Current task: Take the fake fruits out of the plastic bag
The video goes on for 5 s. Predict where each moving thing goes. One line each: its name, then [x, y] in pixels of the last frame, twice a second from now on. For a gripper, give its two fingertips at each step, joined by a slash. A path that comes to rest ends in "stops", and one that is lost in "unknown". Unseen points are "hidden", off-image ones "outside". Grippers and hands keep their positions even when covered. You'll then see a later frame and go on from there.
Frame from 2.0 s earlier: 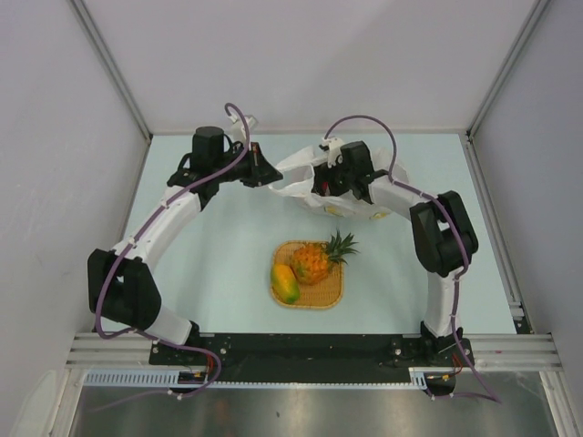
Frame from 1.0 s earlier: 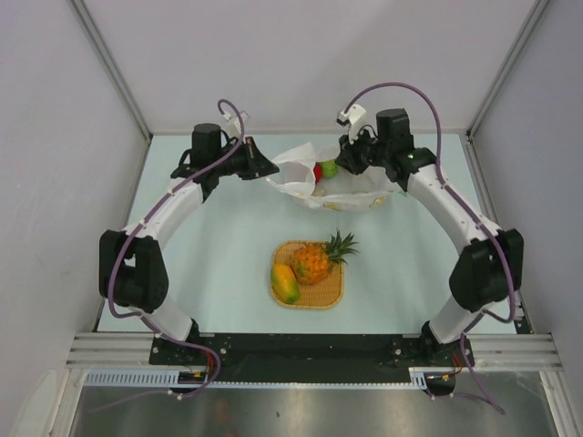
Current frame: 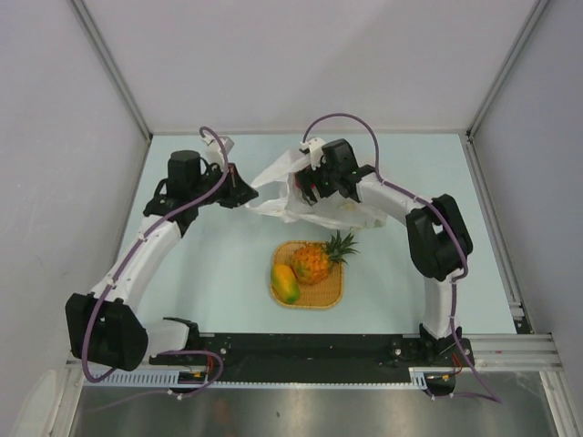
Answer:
white plastic bag: [322, 193] [314, 178] [310, 170] [314, 173] [314, 166] [329, 170] [324, 178] stops
red bell pepper: [305, 183] [302, 176] [298, 169] [319, 159] [322, 194] [334, 279] [341, 276] [335, 274] [332, 274] [326, 277] [325, 277]
small red fruit: hidden hidden hidden hidden hidden [333, 160] hidden [326, 175] stops
toy pineapple: [320, 259] [320, 259] [320, 259] [320, 259] [320, 259] [319, 259] [316, 255] [313, 251] stops
robot's left gripper: [257, 193]/[257, 193] [262, 201]/[262, 201] [264, 201]/[264, 201] [266, 184]/[266, 184] [270, 160]/[270, 160] [265, 158]/[265, 158] [261, 165]/[261, 165] stops
robot's right gripper: [305, 196]/[325, 182] [291, 179]/[312, 166] [289, 173]/[303, 164] [306, 167]/[320, 155] [324, 217]/[327, 194] [346, 287]/[334, 267] [346, 285]/[338, 266] [341, 282]/[333, 263] [339, 283]/[331, 259] [337, 277]/[329, 248] [351, 226]/[365, 200]

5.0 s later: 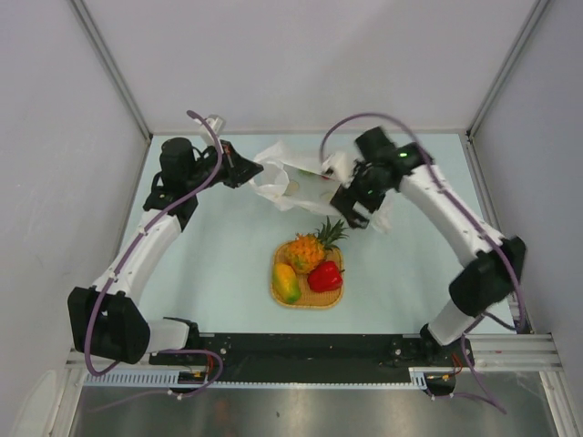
red bell pepper: [325, 277] [325, 277] [325, 277] [325, 277] [325, 277] [326, 276] [328, 273] [334, 267] [333, 263] [329, 262] [325, 266]
robot's left gripper: [262, 166]/[262, 166] [261, 175]/[261, 175] [263, 178]/[263, 178] [263, 176]/[263, 176] [263, 177]/[263, 177] [263, 177]/[263, 177] [263, 176]/[263, 176] [262, 178]/[262, 178] stops
robot's right gripper: [351, 226]/[365, 200] [342, 269]/[347, 267] [344, 256]/[354, 259] [342, 258]/[347, 260] [341, 265]/[345, 267] [340, 271]/[343, 272] [345, 264]/[345, 264] [344, 258]/[344, 258] [341, 253]/[341, 253] [331, 255]/[331, 255] [331, 245]/[337, 230]

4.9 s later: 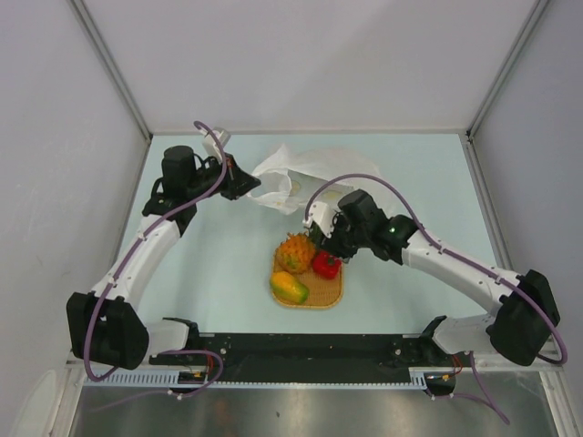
red bell pepper: [327, 264] [315, 278] stops
robot's left gripper: [259, 181]/[259, 181] [260, 179]/[260, 179] [261, 179]/[261, 179] [261, 179]/[261, 179] [262, 176]/[262, 176] [262, 175]/[262, 175] [261, 174]/[261, 174] [262, 174]/[262, 174] [270, 182]/[270, 182] [268, 193]/[268, 193] [273, 170]/[273, 170]
robot's right gripper: [329, 252]/[335, 236] [344, 221]/[352, 219] [329, 220]/[343, 219] [326, 218]/[326, 218] [311, 209]/[311, 209] [293, 235]/[293, 235] [296, 239]/[301, 220] [324, 195]/[327, 192] [324, 191]/[327, 187] [343, 205]/[347, 201] [317, 168]/[337, 156]

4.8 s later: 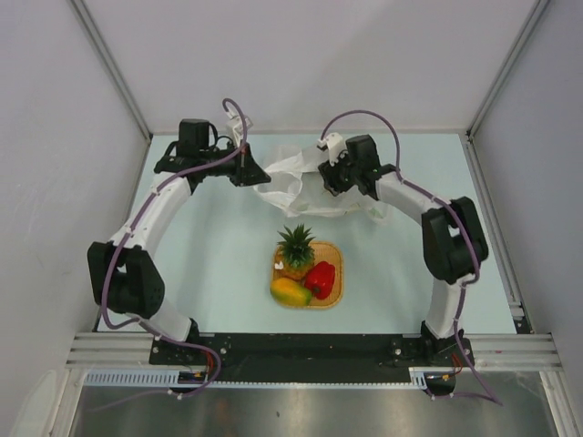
white plastic bag: [321, 184] [321, 162] [319, 161] [318, 164] [325, 160] [332, 158] [332, 165] [331, 167] [331, 167] [329, 167] [321, 172]
small red fruit: hidden [325, 158] [330, 156] [340, 147] [347, 186] [349, 227] [335, 236] [331, 247] [329, 254] stops
robot's left gripper: [270, 179]/[270, 179] [275, 167]/[275, 167] [274, 176]/[274, 176] [278, 167]/[278, 167] [279, 162]/[279, 162] [280, 166]/[280, 166] [275, 172]/[275, 172] [274, 174]/[274, 174] [274, 174]/[274, 174] [274, 174]/[274, 174] [267, 181]/[267, 181]
robot's right gripper: [326, 186]/[336, 178] [316, 158]/[338, 147] [316, 150]/[330, 144] [323, 141]/[337, 134] [323, 195]/[334, 183] [326, 226]/[336, 220] [311, 236]/[321, 232] [312, 243]/[322, 240] [314, 248]/[328, 245] [324, 244]/[340, 237] [334, 192]/[344, 187]

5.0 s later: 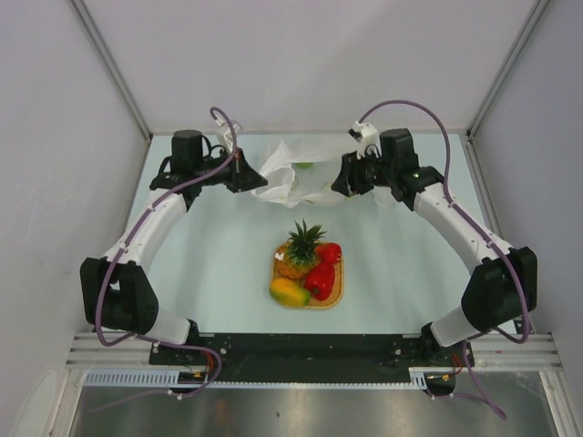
white plastic bag: [321, 172] [334, 184] [343, 194] [340, 196] [336, 196] [322, 186] [317, 180] [318, 173] [324, 165] [333, 166] [336, 169]
round green fruit: [304, 160] [312, 175] [317, 188] [315, 191] [315, 192] [316, 189] [316, 183] [323, 170] [338, 213] [332, 257] [322, 260]
robot's left gripper: [267, 181]/[267, 181] [275, 182]/[275, 182] [284, 176]/[284, 176] [282, 176]/[282, 176] [275, 182]/[275, 182] [269, 191]/[269, 191] [272, 193]/[272, 193] [278, 184]/[278, 184] [280, 173]/[280, 173] [286, 175]/[286, 175] [299, 192]/[299, 192]
robot's right gripper: [333, 188]/[342, 183] [380, 201]/[387, 199] [416, 214]/[423, 212] [342, 196]/[348, 190] [317, 210]/[320, 207] [310, 195]/[331, 181] [312, 184]/[325, 177] [318, 167]/[330, 157] [334, 217]/[344, 201] [330, 267]/[332, 248] [319, 266]/[320, 246]

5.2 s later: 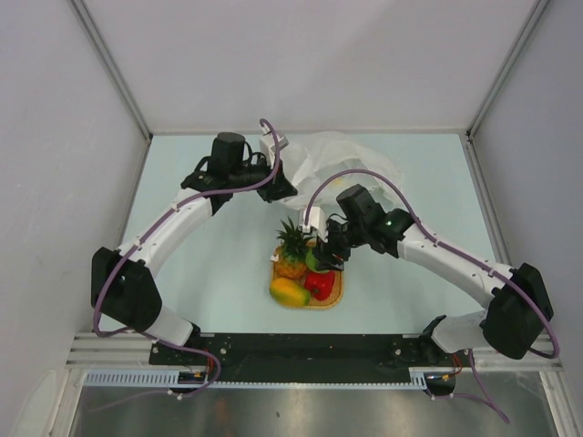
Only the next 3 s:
white plastic bag: [337, 170] [338, 170] [338, 170] [338, 170] [338, 170] [332, 169] [325, 168]
robot's left gripper: [298, 192]/[298, 192] [297, 192]/[297, 192] [297, 192]/[297, 192] [296, 192]/[296, 192] [296, 192]/[296, 192] [296, 187]/[296, 187] [227, 125]/[254, 137]
robot's right gripper: [317, 265]/[318, 245] [317, 263]/[319, 244] [317, 263]/[318, 244] [316, 267]/[319, 240] [317, 267]/[321, 237] [337, 243]/[349, 217] [395, 184]/[426, 184]

